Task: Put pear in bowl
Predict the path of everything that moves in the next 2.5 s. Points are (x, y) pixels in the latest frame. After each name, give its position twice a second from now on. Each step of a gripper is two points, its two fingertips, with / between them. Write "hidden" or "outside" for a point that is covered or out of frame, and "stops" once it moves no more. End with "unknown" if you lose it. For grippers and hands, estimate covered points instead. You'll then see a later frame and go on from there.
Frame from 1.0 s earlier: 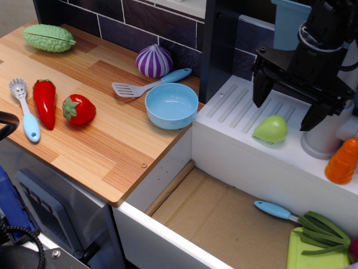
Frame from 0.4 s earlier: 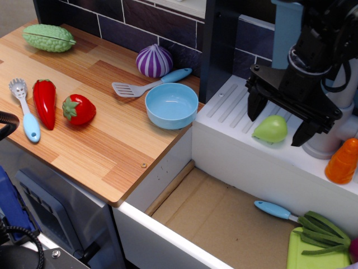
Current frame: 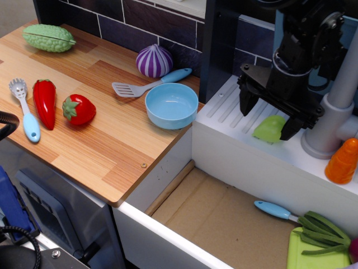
light green pear: (271, 129) (271, 129) (268, 124) (251, 116) (209, 100) (181, 78)
black gripper: (245, 115)/(282, 140) (250, 123)/(287, 145) (253, 126)/(282, 142) (234, 116)/(263, 134) (193, 99)/(220, 121) (170, 80)/(190, 100)

